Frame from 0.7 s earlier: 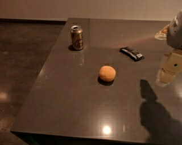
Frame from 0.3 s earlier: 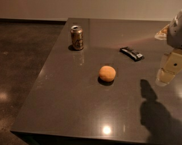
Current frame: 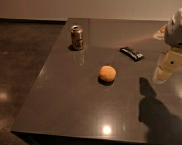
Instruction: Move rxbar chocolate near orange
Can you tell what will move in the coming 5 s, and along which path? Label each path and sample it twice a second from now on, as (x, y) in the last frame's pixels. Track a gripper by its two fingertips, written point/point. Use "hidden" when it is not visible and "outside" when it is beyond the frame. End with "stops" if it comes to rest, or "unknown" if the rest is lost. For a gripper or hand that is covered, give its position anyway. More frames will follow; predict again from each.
robot gripper with beige fingers: (158, 81)/(155, 37) (147, 73)/(150, 37) (141, 68)/(149, 37) (137, 64)/(147, 39) (133, 63)/(144, 43) (129, 62)/(141, 46) (127, 62)/(138, 47) (126, 61)/(136, 49) (128, 58)/(133, 51) (129, 56)/(132, 52) (129, 58)/(132, 53)

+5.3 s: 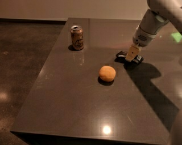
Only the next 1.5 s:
black chocolate RXBAR: (130, 57) (127, 62) (125, 65) (123, 67)
robot gripper with beige fingers: (128, 60)/(131, 54) (126, 65)/(129, 59) (123, 69)/(126, 63) (122, 70)/(125, 64)

